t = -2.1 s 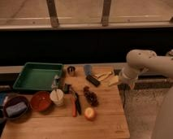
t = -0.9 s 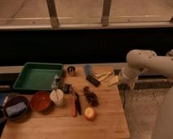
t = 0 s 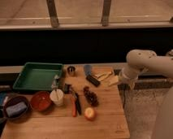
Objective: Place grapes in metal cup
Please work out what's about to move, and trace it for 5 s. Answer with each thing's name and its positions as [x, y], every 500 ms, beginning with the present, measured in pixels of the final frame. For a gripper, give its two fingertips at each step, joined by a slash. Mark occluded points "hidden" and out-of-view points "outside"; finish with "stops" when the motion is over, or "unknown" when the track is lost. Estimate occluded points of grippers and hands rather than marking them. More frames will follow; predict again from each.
robot's right gripper: [110, 86]/[128, 88] [109, 85]/[127, 86] [96, 82]/[113, 81] [88, 92]/[105, 88] [86, 95]/[103, 90] [81, 99]/[96, 94] [81, 99]/[96, 93] [82, 98]/[97, 91] [84, 98]/[97, 92] [83, 100]/[93, 96] [87, 100]/[89, 99]

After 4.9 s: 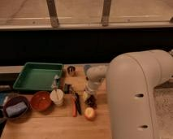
bunch of dark red grapes: [90, 99] [94, 97] [97, 84] [90, 65] [88, 58] [88, 58] [81, 54] [68, 49] [67, 52] [67, 54] [68, 56]
robot's right gripper: [86, 100]/[89, 98] [90, 97]/[91, 96] [93, 82]/[94, 81] [87, 64]/[87, 64] [83, 57]/[84, 57] [83, 57]/[84, 57] [78, 54]/[78, 54] [63, 50]/[64, 50] [59, 54]/[60, 54] [62, 56]/[63, 56] [64, 58]/[65, 58]

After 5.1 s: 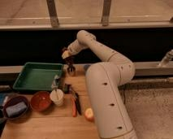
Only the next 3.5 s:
bunch of dark red grapes: [68, 57] [69, 60] [69, 62] [70, 65] [70, 65] [70, 66] [70, 67] [66, 71]
robot's right gripper: [64, 58]/[65, 57] [64, 58]/[65, 58] [66, 64]/[67, 64] [66, 65]/[66, 65] [63, 66]/[66, 65] [62, 67]/[70, 64] [62, 66]/[72, 62] [63, 65]/[73, 61]

